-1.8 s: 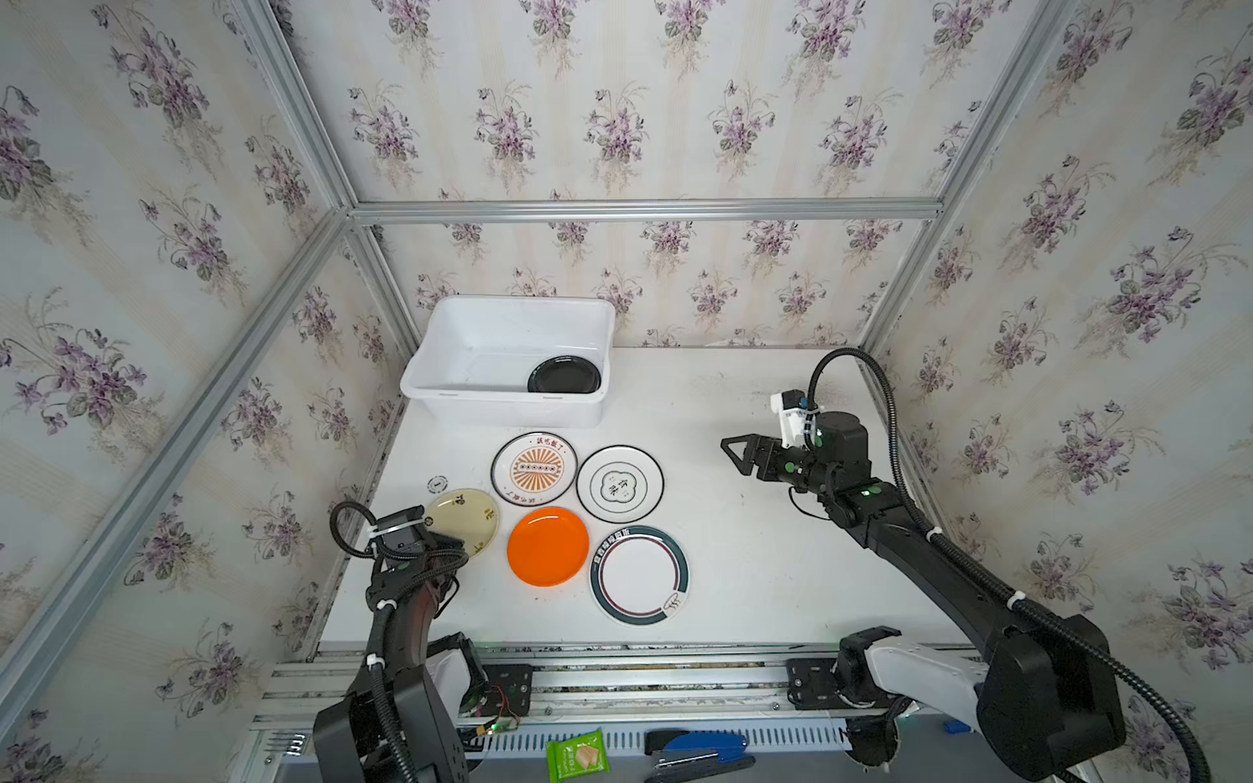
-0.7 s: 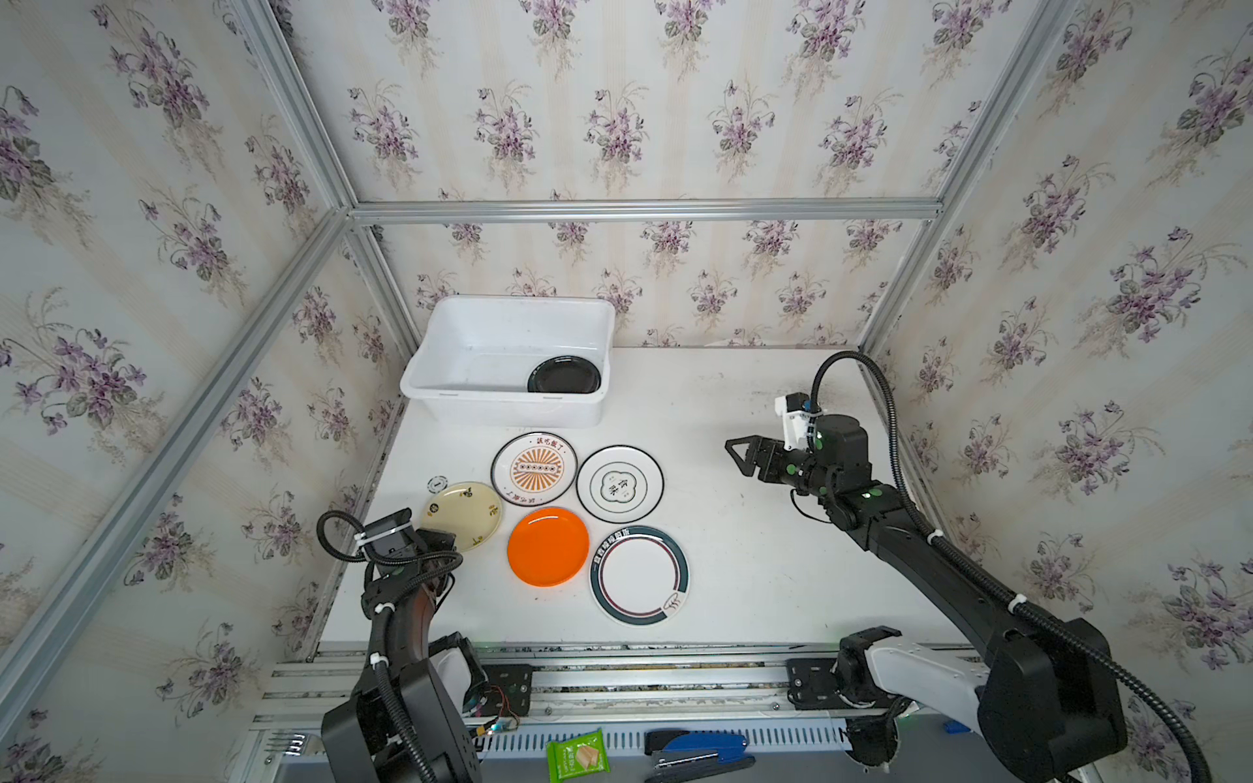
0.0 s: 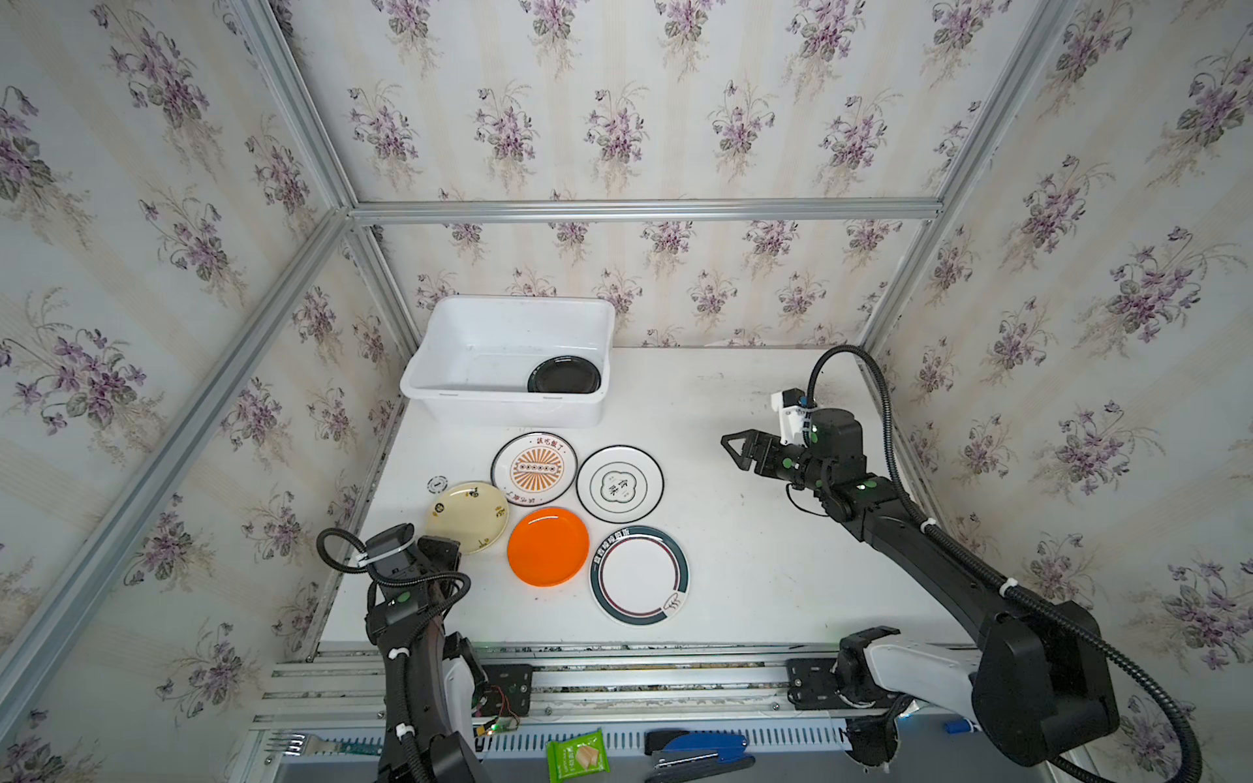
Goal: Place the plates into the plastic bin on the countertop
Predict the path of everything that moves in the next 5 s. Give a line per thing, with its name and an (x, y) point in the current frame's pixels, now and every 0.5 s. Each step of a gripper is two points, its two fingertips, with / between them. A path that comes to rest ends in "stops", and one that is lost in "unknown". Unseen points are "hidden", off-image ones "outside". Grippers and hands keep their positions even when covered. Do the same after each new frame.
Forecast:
cream plate: (468, 517) (474, 507) (473, 453) (497, 397) (516, 353) (542, 345) (559, 369) (561, 378) (560, 386) stops
robot's left gripper: (451, 551)/(452, 549) (457, 541)/(457, 539) (452, 486)/(453, 483) (475, 422)/(477, 419) (488, 361)/(490, 359) (515, 349)/(517, 348) (536, 379)/(538, 378) (534, 379)/(536, 378) (508, 375)/(550, 363) (493, 375)/(540, 360) (475, 460)/(523, 438)
robot's right gripper: (723, 440)/(748, 446) (722, 442)/(748, 448) (717, 422)/(740, 430) (716, 417)/(739, 426) (720, 413)/(746, 420) (724, 417)/(750, 425) (723, 423)/(750, 433) (723, 424)/(750, 435) (722, 423)/(747, 436) (718, 429)/(743, 440) (692, 445)/(715, 456)

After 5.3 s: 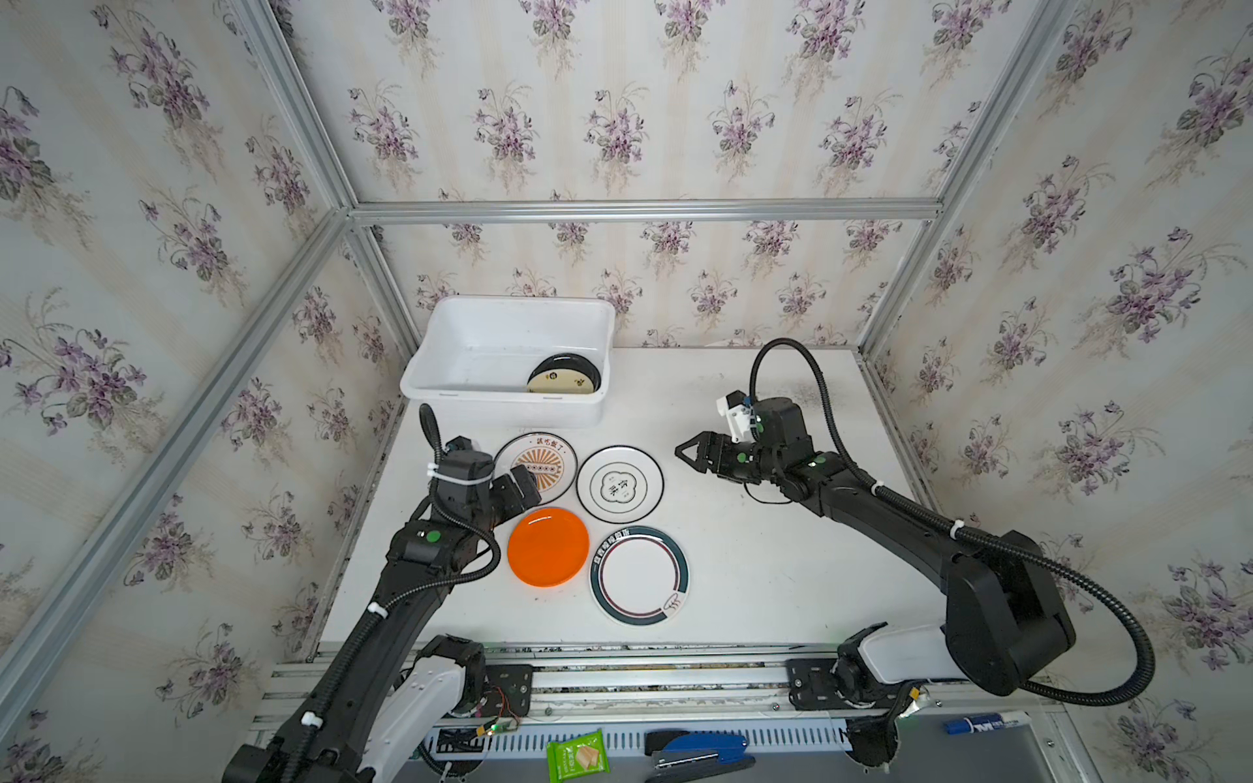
orange plate: (548, 546) (548, 546) (548, 546) (548, 546) (552, 541) (554, 535) (555, 532) (556, 525) (558, 518) (557, 487) (558, 437)
robot's left gripper: (488, 501)/(532, 478) (494, 540)/(537, 516) (505, 564)/(542, 535) (512, 558)/(530, 538) (518, 555)/(524, 548) (520, 553)/(523, 551) (523, 546)/(524, 545) (523, 538)/(525, 536) (526, 533)/(527, 532) (524, 502)/(525, 500) (528, 452)/(530, 451)
robot's right gripper: (676, 451)/(700, 459) (665, 444)/(690, 450) (662, 438)/(686, 445) (662, 439)/(686, 446) (662, 441)/(687, 449) (663, 440)/(688, 449) (664, 443)/(689, 452) (661, 441)/(685, 451) (654, 434)/(676, 445) (638, 432)/(657, 444) (637, 427)/(658, 432)

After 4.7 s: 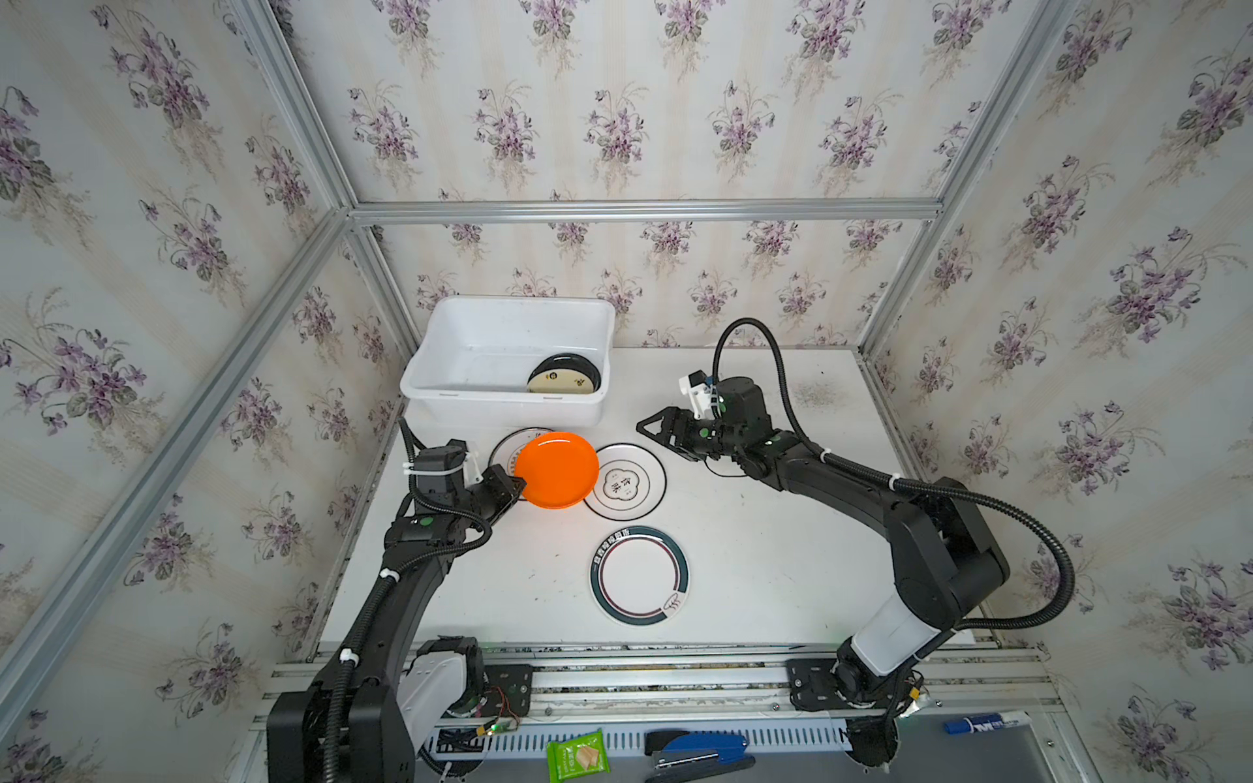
orange plate: (556, 470) (560, 408) (556, 385) (551, 369) (551, 365) (556, 376) stops
robot's left gripper: (523, 483)/(524, 482) (525, 423)/(527, 422) (499, 362)/(501, 360) (514, 350)/(516, 349) (528, 366)/(530, 365) (523, 371)/(546, 366) (507, 355)/(555, 353) (503, 436)/(553, 425) (537, 478)/(578, 467) (557, 498)/(592, 487) (562, 498)/(595, 487)
robot's right gripper: (637, 426)/(656, 437) (639, 426)/(660, 428) (660, 427)/(685, 419) (674, 438)/(703, 431) (676, 437)/(706, 432) (680, 440)/(711, 437) (689, 468)/(721, 465) (703, 533)/(732, 532) (700, 544)/(715, 546) (691, 551)/(707, 555) (674, 566)/(685, 569)

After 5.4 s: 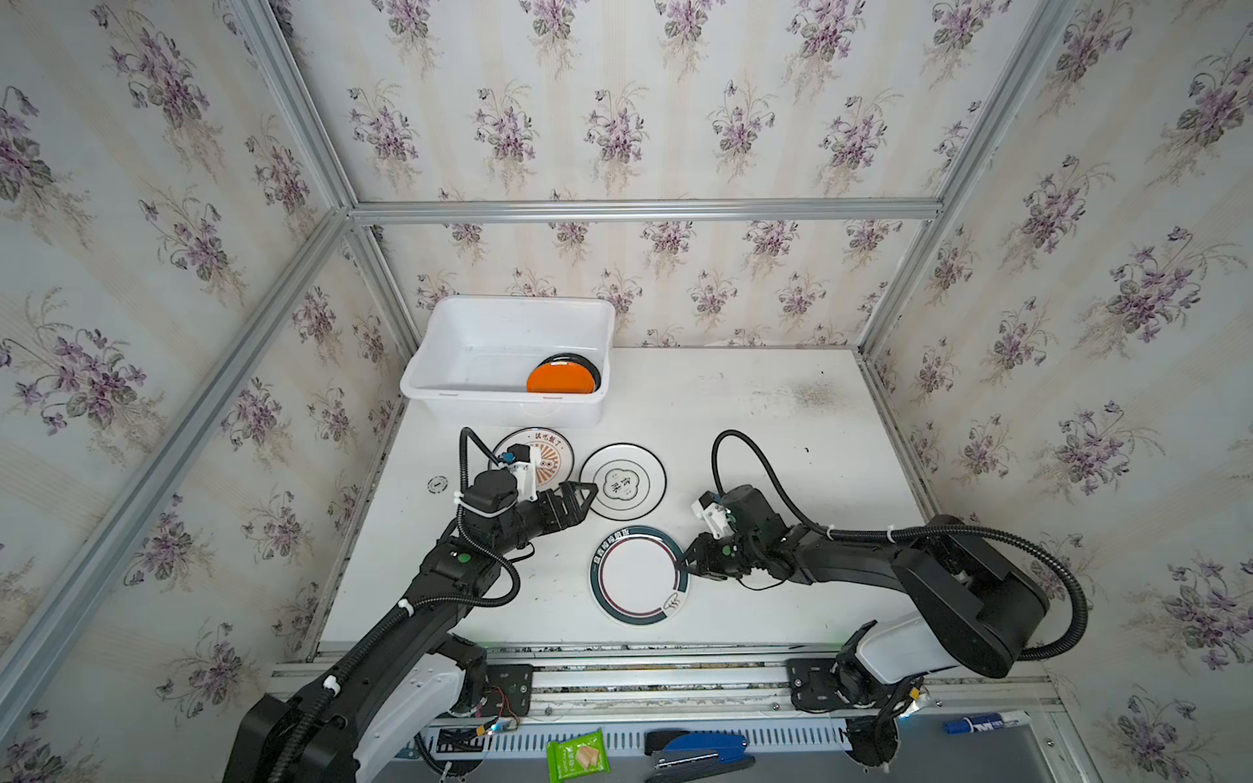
green-rimmed plate: (638, 574) (633, 574) (647, 564) (670, 552) (694, 509) (688, 479) (677, 462) (679, 456) (679, 448) (647, 407) (590, 371)
robot's left gripper: (563, 499)/(596, 489) (561, 501)/(594, 491) (559, 502)/(592, 492) (559, 498)/(593, 488) (570, 495)/(602, 485) (596, 484)/(624, 474) (630, 465)/(650, 453) (651, 447)/(653, 446) (652, 438)/(654, 437) (619, 400)/(620, 399) (563, 369)/(565, 367)
robot's right gripper: (675, 566)/(681, 567) (673, 563)/(675, 564) (686, 556)/(688, 556) (711, 547)/(714, 548) (732, 512)/(735, 513) (730, 486)/(733, 488) (719, 469)/(721, 470) (716, 463)/(722, 469) (711, 459)/(726, 471) (721, 464)/(737, 475) (730, 475)/(746, 486)

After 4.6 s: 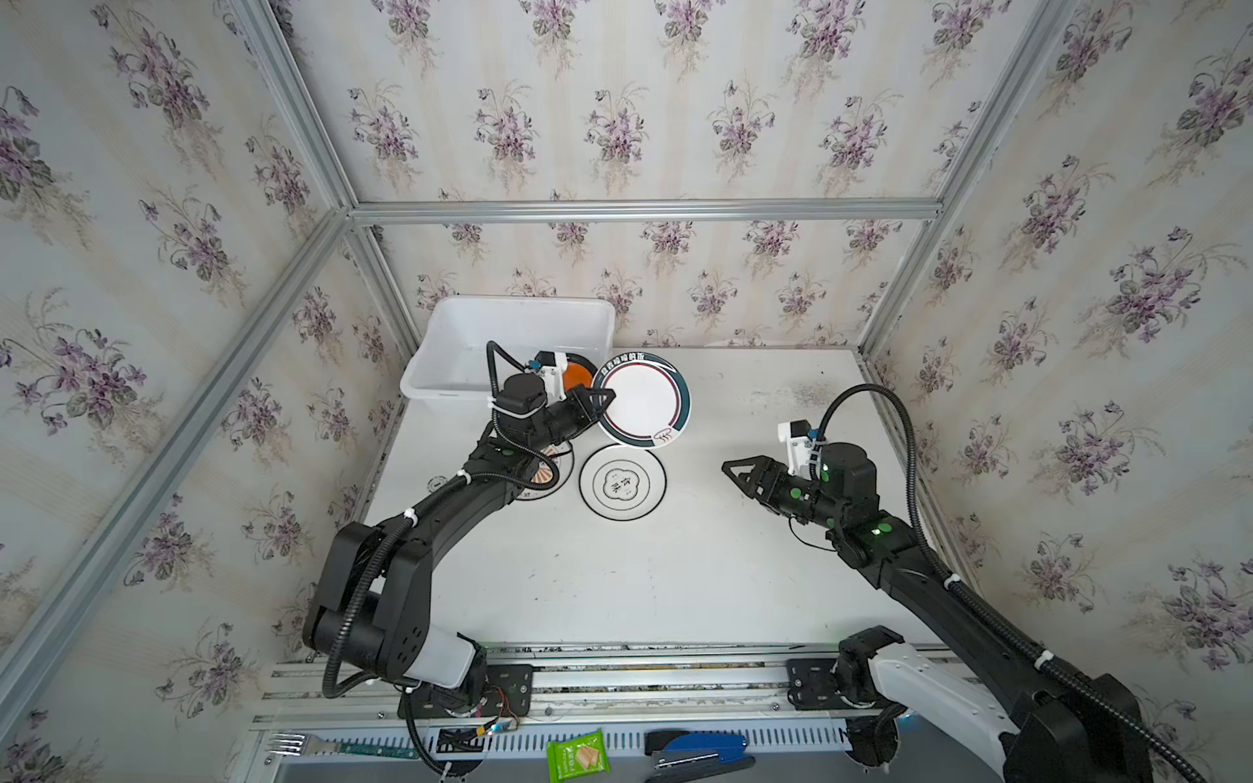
green-rimmed plate: (640, 399) (578, 364) (533, 358) (540, 364) (547, 373) (553, 380) stops
robot's left gripper: (611, 394)/(612, 392) (549, 362)/(552, 361) (512, 353)/(514, 351) (523, 355)/(525, 354) (531, 364)/(538, 360) (521, 367)/(561, 352) (514, 366)/(557, 351) (508, 381)/(553, 364) (524, 464)/(566, 449) (531, 490)/(568, 475) (541, 486)/(578, 473)
robot's right gripper: (723, 466)/(739, 477) (731, 477)/(748, 488) (739, 486)/(757, 496) (739, 489)/(757, 501) (740, 491)/(759, 503) (741, 491)/(761, 502) (744, 492)/(763, 504) (737, 496)/(755, 508) (705, 501)/(719, 512) (681, 486)/(691, 494) (666, 479)/(675, 486)

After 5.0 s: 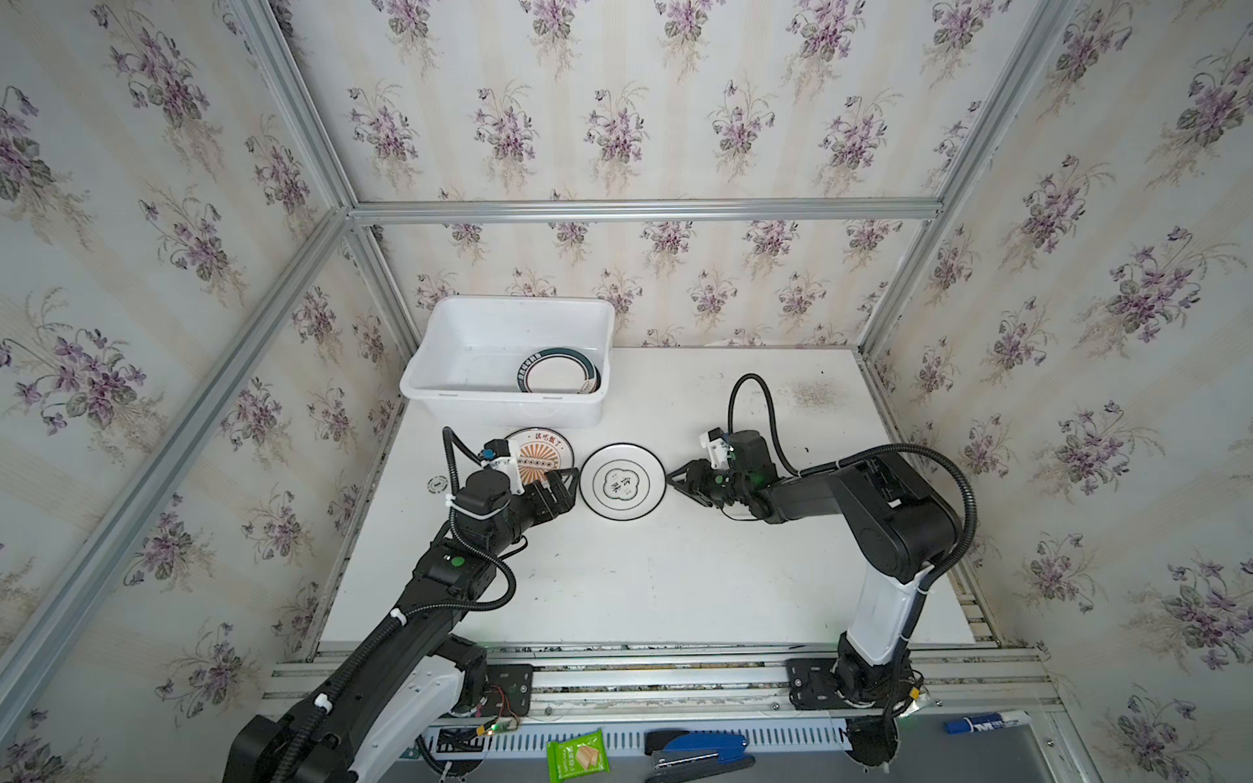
white plate with thin black rings: (623, 482) (623, 482) (628, 481) (640, 479) (667, 475) (686, 461) (690, 473) (695, 475) (681, 448) (655, 402) (603, 343)
robot's left gripper: (541, 486)/(578, 473) (545, 491)/(581, 477) (549, 494)/(584, 480) (557, 495)/(591, 480) (576, 487)/(608, 473) (594, 469)/(627, 459) (645, 462)/(671, 457) (665, 455)/(667, 455) (667, 450)/(669, 450) (629, 394)/(631, 393) (574, 333)/(577, 332)
robot's right gripper: (666, 479)/(675, 486) (659, 476)/(666, 481) (660, 476)/(662, 478) (679, 478)/(681, 480) (705, 475)/(707, 477) (730, 461)/(733, 462) (734, 475)/(736, 476) (734, 476)/(736, 477) (726, 468)/(747, 479) (741, 475)/(767, 487) (746, 481)/(775, 491)

